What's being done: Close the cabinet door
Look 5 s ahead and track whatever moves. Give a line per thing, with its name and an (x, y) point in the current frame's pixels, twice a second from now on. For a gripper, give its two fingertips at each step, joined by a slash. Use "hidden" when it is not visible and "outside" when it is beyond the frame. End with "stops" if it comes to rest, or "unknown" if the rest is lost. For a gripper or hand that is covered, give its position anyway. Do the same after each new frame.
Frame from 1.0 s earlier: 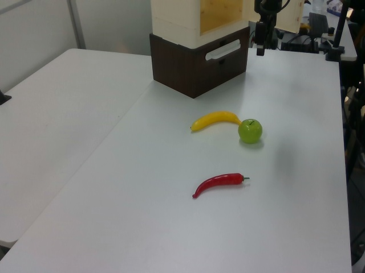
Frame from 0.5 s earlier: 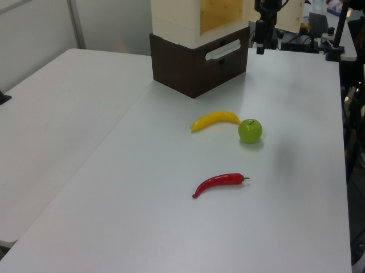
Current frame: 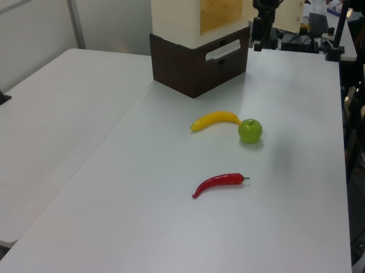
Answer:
cream cabinet door with orange handle: (275, 11) (275, 11) (275, 11) (275, 11) (275, 11) (275, 11) (275, 12) (270, 13) (259, 14) (235, 15) (224, 14)
gripper: (266, 40)/(258, 51) (263, 47)/(261, 50) (262, 34)/(262, 34) outside outside outside outside outside outside (237, 1)/(237, 1) outside

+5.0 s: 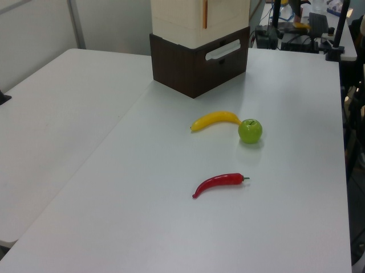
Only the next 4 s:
gripper: outside (220, 4)/(220, 4) outside (217, 1)/(216, 1) (222, 24)/(222, 24) (234, 50)/(233, 50) (257, 54)/(257, 54) (262, 50)/(258, 58) (263, 45)/(258, 56)

